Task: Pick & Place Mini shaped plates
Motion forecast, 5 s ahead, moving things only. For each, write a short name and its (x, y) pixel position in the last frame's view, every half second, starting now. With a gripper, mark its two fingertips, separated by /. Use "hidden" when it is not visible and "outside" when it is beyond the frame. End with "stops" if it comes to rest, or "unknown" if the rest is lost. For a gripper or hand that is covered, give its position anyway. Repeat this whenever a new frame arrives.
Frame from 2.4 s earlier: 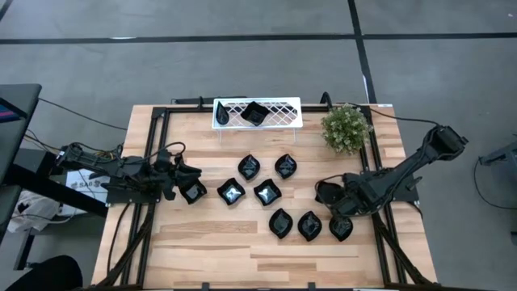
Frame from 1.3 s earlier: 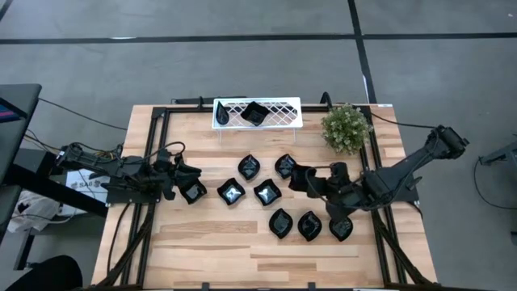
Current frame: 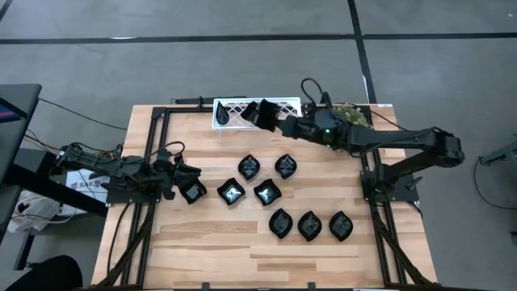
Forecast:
black square mini plate: (267, 115) (249, 104) (236, 95) (243, 95) (250, 101) (251, 102) (251, 103) (253, 105) stops
robot's right gripper: (272, 119)/(272, 119) (251, 107)/(251, 107) (244, 98)/(244, 98) (254, 103)/(254, 103) (260, 108)/(260, 108) (261, 109)/(261, 109) (261, 109)/(261, 109) (263, 111)/(263, 111) stops

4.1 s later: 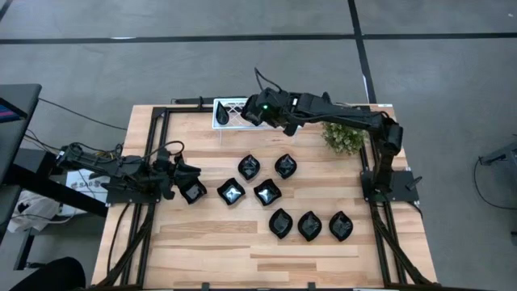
robot's right gripper: (262, 116)/(262, 116) (261, 116)/(261, 116) (261, 114)/(261, 114) (261, 117)/(261, 117) (259, 118)/(259, 118) (259, 117)/(260, 119) (257, 115)/(260, 117) (257, 118)/(260, 119) (271, 147)/(272, 146) (276, 160)/(276, 160) (283, 166)/(284, 165)

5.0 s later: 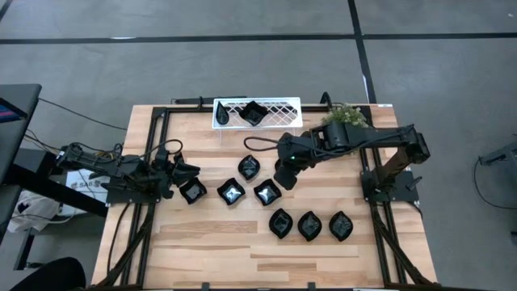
robot's right gripper: (283, 166)/(284, 165) (277, 179)/(279, 176) (275, 188)/(278, 183) (277, 191)/(280, 185) (274, 192)/(277, 186) (271, 193)/(274, 188) (272, 191)/(273, 189) stops

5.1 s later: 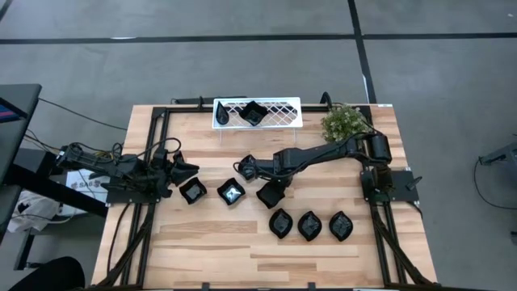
black square mini plate: (271, 195) (271, 195) (271, 195) (271, 194) (271, 194) (271, 195) (271, 194) (271, 191) (269, 189) (268, 184) (265, 170)
robot's right gripper: (275, 190)/(276, 188) (274, 191)/(277, 187) (273, 190)/(275, 187) (272, 191)/(275, 188) (273, 191)/(275, 187) (271, 190)/(273, 187) (274, 192)/(276, 189) (274, 191)/(276, 189) (275, 189)/(275, 189) (273, 178)/(273, 178) (276, 161)/(276, 161)

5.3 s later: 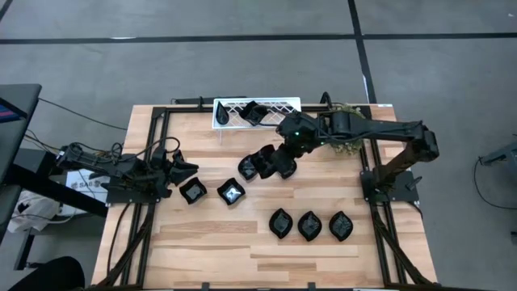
black square mini plate: (264, 162) (260, 155) (258, 133) (258, 110) (252, 106) (252, 108) (252, 109) stops
robot's right gripper: (274, 158)/(274, 158) (270, 151)/(270, 151) (266, 129)/(266, 129) (265, 108)/(265, 108) (258, 105)/(258, 105) (261, 106)/(261, 106) (259, 98)/(259, 98) (257, 99)/(257, 99) (257, 103)/(257, 103) stops

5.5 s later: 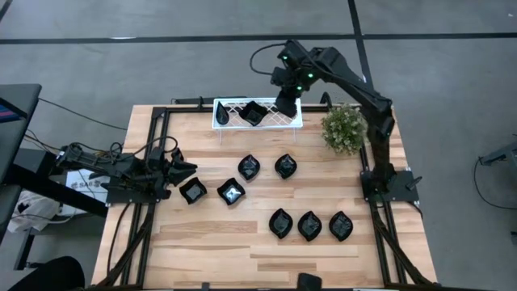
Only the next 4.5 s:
robot's left gripper: (197, 167)/(196, 171) (197, 167)/(196, 171) (197, 167)/(196, 171) (199, 165)/(198, 169) (211, 168)/(211, 172) (225, 174)/(225, 178) (213, 172)/(216, 174) (205, 171)/(208, 173) (183, 178)/(187, 179) (184, 177)/(187, 179)
robot's right gripper: (275, 106)/(276, 103) (284, 105)/(284, 104) (275, 120)/(276, 120) (289, 131)/(289, 131) (305, 135)/(305, 135) (323, 138)/(323, 138) (343, 142)/(343, 142) (341, 146)/(341, 145) stops

